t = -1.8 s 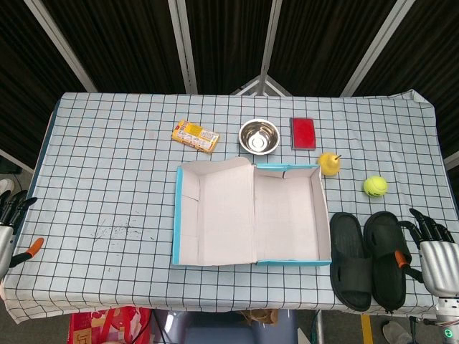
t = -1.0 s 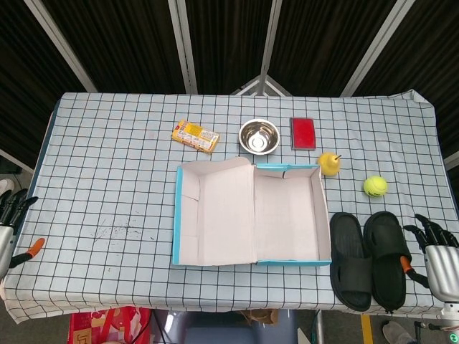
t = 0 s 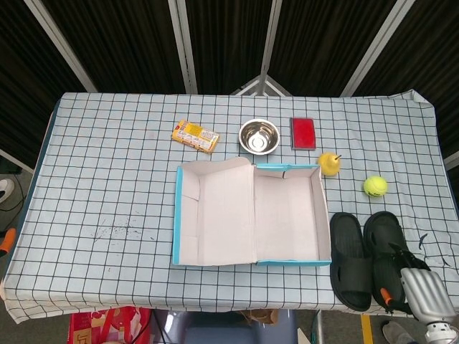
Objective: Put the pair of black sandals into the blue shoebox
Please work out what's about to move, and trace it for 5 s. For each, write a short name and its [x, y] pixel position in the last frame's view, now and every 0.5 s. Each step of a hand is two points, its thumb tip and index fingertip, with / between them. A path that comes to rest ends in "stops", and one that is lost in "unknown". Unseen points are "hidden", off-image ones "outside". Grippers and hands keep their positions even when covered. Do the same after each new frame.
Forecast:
black sandal: [351, 262] [351, 262] [351, 262] [351, 262] [351, 262] [350, 263] [347, 262] [349, 257] [373, 231] [358, 206] [316, 204]
left robot hand: [13, 229]/[0, 192] [12, 229]/[0, 192] [13, 229]/[0, 192] [14, 228]/[0, 192] [13, 228]/[0, 192] [12, 228]/[0, 192] [11, 227]/[0, 192] [10, 227]/[0, 191] [8, 226]/[0, 191] [4, 226]/[0, 190] [2, 226]/[0, 190]
right robot hand: [382, 289]/[392, 256] [375, 297]/[380, 261] [370, 300]/[373, 262] [366, 296]/[369, 261] [362, 295]/[363, 261] [359, 295]/[358, 260] [355, 292]/[354, 259] [358, 288]/[358, 256] [381, 264]/[383, 229] [368, 240]/[370, 201] [327, 237]/[328, 196]

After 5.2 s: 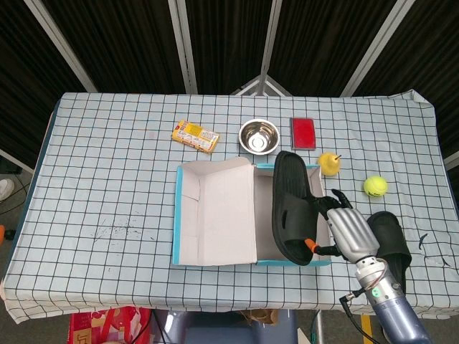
black sandal: [294, 209] [290, 206] [290, 214] [287, 223] [277, 221] [270, 216] [264, 214] [264, 214] [271, 214] stops
right robot hand: [306, 241]/[307, 200] [299, 234]/[303, 196] [298, 239]/[303, 203] [295, 245]/[299, 209] [286, 241]/[292, 206] [278, 236]/[284, 202] [272, 233]/[277, 200] [273, 233]/[278, 200] [279, 233]/[284, 200] [281, 235]/[285, 203] [281, 237]/[285, 206]

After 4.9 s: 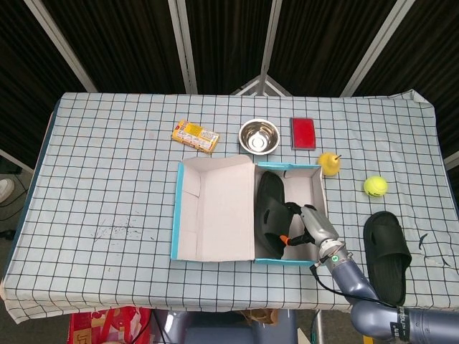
right robot hand: [281, 236]/[285, 205] [282, 241]/[285, 209] [281, 244]/[284, 212] [282, 247]/[283, 214] [281, 248]/[283, 215] [280, 240]/[284, 209] [279, 242]/[284, 209] [277, 248]/[283, 208] [276, 249]/[280, 206] [280, 248]/[282, 202] [292, 245]/[289, 197]

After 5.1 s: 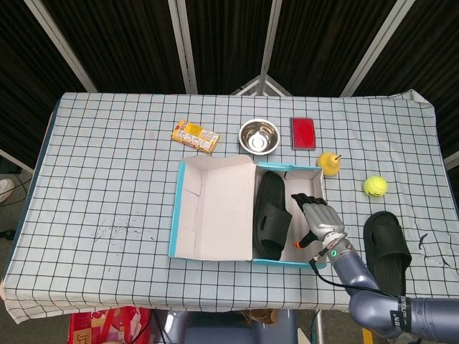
black sandal: [387, 260] [387, 260] [387, 260] [387, 260] [387, 260] [387, 260] [387, 260] [386, 260] [383, 261] [386, 253] [391, 231]
right robot hand: [296, 244]/[291, 196] [323, 239]/[324, 186] [381, 239]/[385, 184] [398, 249]/[397, 196] [407, 255]/[405, 206] [400, 259]/[398, 213] [395, 258]/[392, 215] [394, 257]/[392, 218] [393, 254]/[393, 219] [397, 246]/[399, 211] [404, 227]/[408, 190]

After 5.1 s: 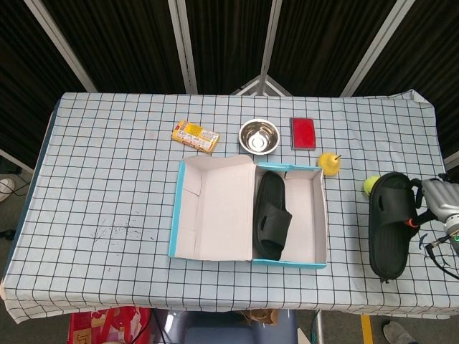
black sandal: [392, 225] [374, 205] [323, 198] [307, 206] [296, 203] [289, 192] [293, 197] [299, 205] [299, 208] [301, 213] [302, 218]
right robot hand: [405, 222]/[410, 184] [390, 204]/[399, 163] [339, 193]/[346, 159] [320, 201]/[325, 167] [309, 199]/[314, 165] [303, 191]/[305, 155] [309, 196]/[308, 160] [314, 203]/[311, 167] [314, 207]/[310, 172] [315, 211]/[312, 177] [315, 217]/[311, 183]

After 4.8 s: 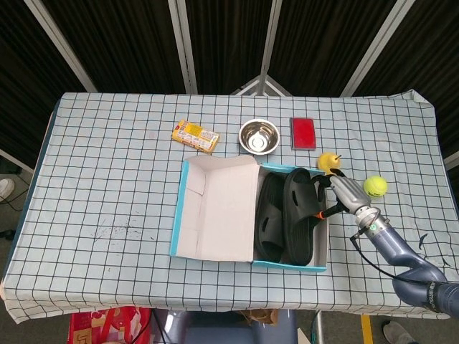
black sandal: [273, 218] [273, 221] [273, 221] [265, 217] [264, 217] [265, 216] [266, 219] [267, 220] [269, 221] [266, 226] [261, 232]
black sandal: [302, 216] [302, 221] [301, 222] [292, 217] [293, 218] [294, 218] [295, 220] [296, 222] [299, 223] [295, 227] [290, 232]
blue shoebox: [252, 213] [254, 215] [255, 215] [245, 211] [244, 211] [245, 210] [245, 213] [246, 214] [249, 215] [245, 221] [239, 228]
right robot hand: [315, 215]/[311, 181] [314, 220]/[311, 186] [311, 222]/[306, 190] [302, 217]/[296, 186] [303, 218]/[296, 186] [305, 218]/[298, 186] [305, 221]/[296, 184] [307, 223]/[296, 182] [313, 225]/[299, 182] [312, 228]/[295, 186] [308, 232]/[289, 192]

